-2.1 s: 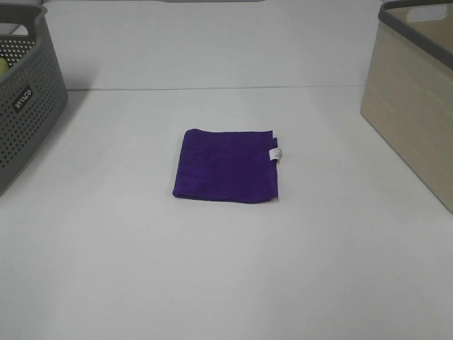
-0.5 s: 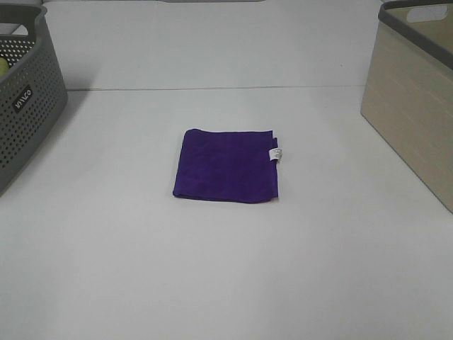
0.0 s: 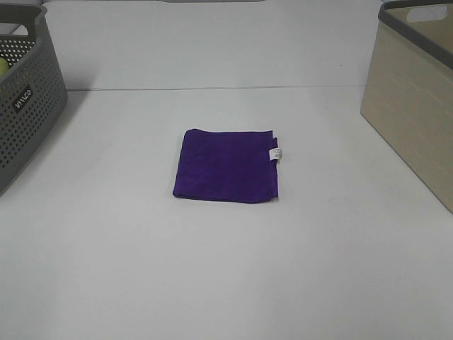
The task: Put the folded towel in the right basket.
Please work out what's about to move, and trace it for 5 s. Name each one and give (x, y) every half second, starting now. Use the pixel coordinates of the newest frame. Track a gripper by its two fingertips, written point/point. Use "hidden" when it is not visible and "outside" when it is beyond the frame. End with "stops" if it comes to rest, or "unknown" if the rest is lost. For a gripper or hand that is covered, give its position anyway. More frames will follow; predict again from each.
folded purple towel: (226, 166) (226, 166) (226, 166) (226, 166) (226, 166) (226, 166) (226, 166) (226, 166) (226, 166) (226, 145) (225, 121)
black robot gripper: outside outside outside outside outside (292, 76)/(360, 99) (265, 105)/(326, 125) (255, 149)/(308, 168) (250, 148)/(299, 167) (237, 125)/(271, 137) (222, 100)/(240, 103)

